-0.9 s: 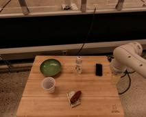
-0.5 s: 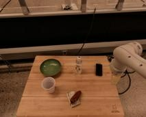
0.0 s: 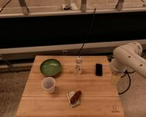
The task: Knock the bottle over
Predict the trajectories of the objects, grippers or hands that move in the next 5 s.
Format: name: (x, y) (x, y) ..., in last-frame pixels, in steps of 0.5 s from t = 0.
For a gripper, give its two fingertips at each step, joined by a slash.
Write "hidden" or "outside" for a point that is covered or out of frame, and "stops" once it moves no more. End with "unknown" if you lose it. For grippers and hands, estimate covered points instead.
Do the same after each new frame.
robot's right gripper: (112, 84)/(108, 68) (112, 84)/(108, 68) (110, 81)/(106, 65) (109, 79)/(105, 64) (108, 78)/(104, 62) (108, 76)/(103, 61) (107, 75)/(102, 60) (105, 72)/(102, 61) (104, 70)/(101, 62) (101, 66)/(101, 64) (98, 64)/(98, 63)

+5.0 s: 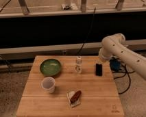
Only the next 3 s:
clear plastic bottle with white cap: (79, 65) (79, 65) (79, 65) (77, 66) (76, 66) (79, 71) (86, 78)
robot's right gripper: (98, 64)/(98, 63) (94, 62)/(94, 61) (92, 62)/(91, 61) (86, 61)/(85, 60) (78, 61)/(77, 61) (74, 63)/(73, 62) (71, 63)/(70, 63)

